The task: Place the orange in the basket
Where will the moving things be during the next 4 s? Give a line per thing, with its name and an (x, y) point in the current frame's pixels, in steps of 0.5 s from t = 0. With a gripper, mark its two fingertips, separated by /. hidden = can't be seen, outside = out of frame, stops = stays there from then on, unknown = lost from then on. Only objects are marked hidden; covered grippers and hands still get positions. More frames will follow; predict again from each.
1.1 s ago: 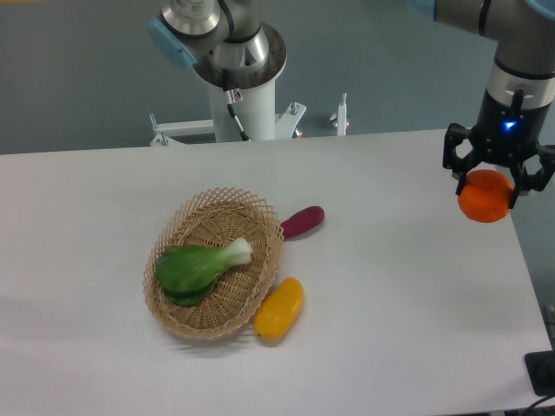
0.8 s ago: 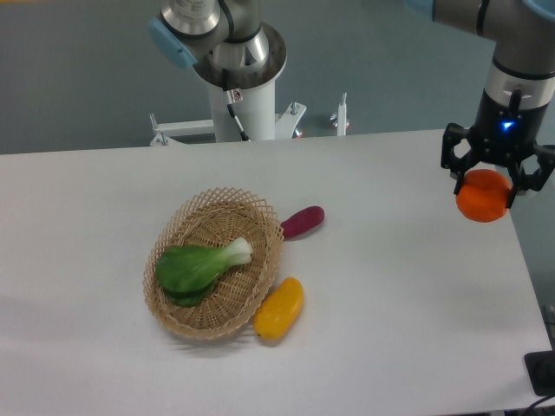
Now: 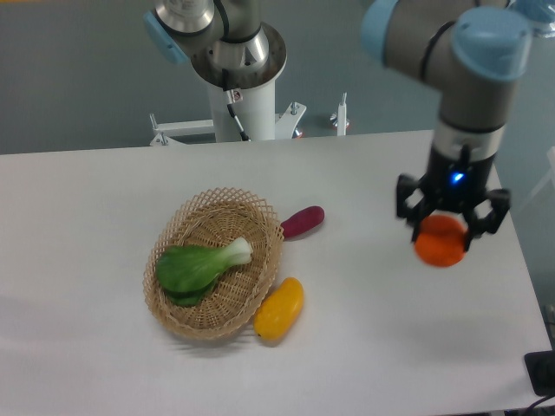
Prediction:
orange: (441, 241) (333, 277) (228, 296) (205, 300) (202, 304) (217, 303) (225, 301) stops
gripper: (468, 234)/(430, 225) (353, 279)/(316, 279) (246, 299)/(213, 297) (216, 306)/(186, 301) (213, 303)/(178, 297) (225, 302)/(176, 294) (296, 295)/(243, 291) (388, 273)/(330, 262) (461, 227)/(401, 209)

